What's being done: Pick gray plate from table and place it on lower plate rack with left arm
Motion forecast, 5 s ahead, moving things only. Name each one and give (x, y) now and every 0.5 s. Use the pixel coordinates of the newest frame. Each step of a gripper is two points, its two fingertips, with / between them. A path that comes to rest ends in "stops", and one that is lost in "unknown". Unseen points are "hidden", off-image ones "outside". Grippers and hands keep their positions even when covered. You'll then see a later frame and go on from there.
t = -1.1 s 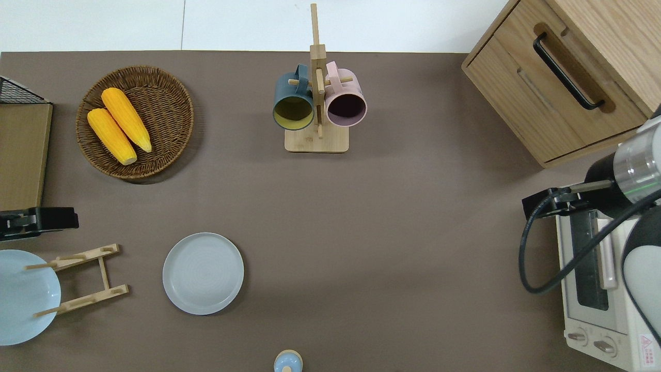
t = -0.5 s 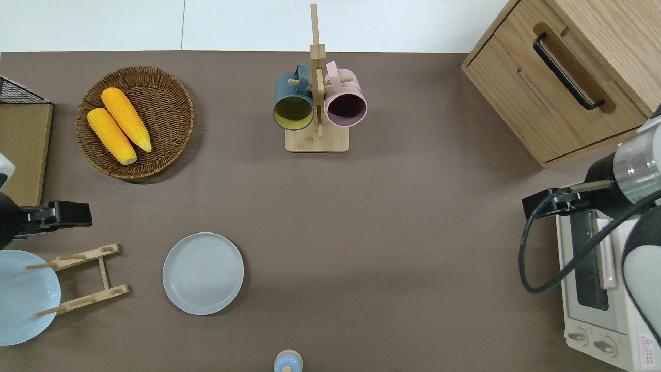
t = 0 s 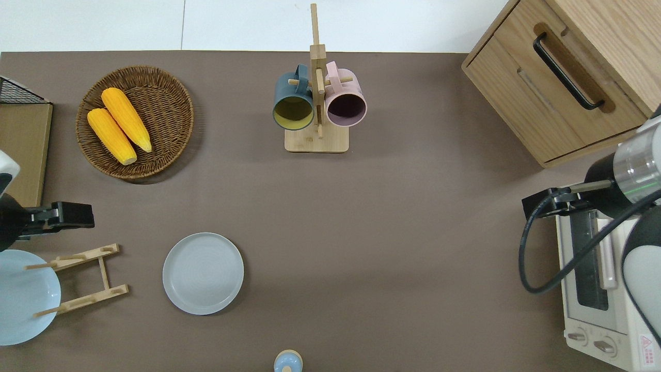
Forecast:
gray plate: (203, 273) (203, 273) (203, 273) (203, 273) (203, 273) (203, 273) (205, 272) (207, 267) (197, 254) (164, 245) (102, 257)
robot's left gripper: (91, 222)/(30, 234) (122, 228)/(69, 238) (151, 247)/(105, 255) (170, 270)/(129, 278) (182, 278)/(144, 286) (184, 278)/(158, 285) (180, 279)/(167, 282) (174, 278)/(172, 279) (162, 266)/(161, 266) (124, 255)/(123, 256) (48, 266)/(46, 267)

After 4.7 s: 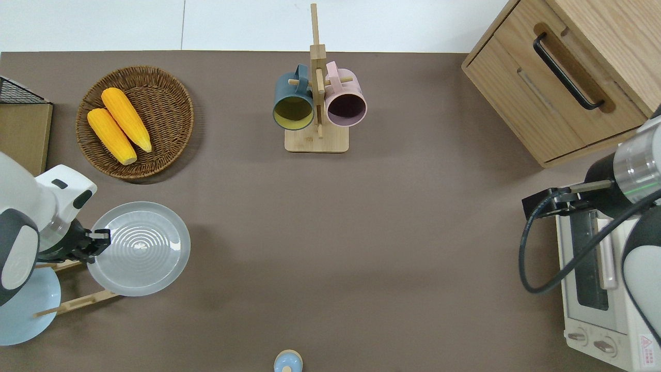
gray plate: (138, 248) (72, 264) (41, 277) (48, 279) (59, 281) (71, 283) (66, 284) (76, 283) stops
robot's left gripper: (91, 260)/(89, 260) (14, 274)/(12, 275) outside outside (13, 289)/(11, 290) (30, 287)/(29, 287) (24, 287)/(22, 288) (42, 285)/(40, 286) (74, 276)/(36, 286) (108, 253)/(55, 272) (124, 234)/(66, 257)

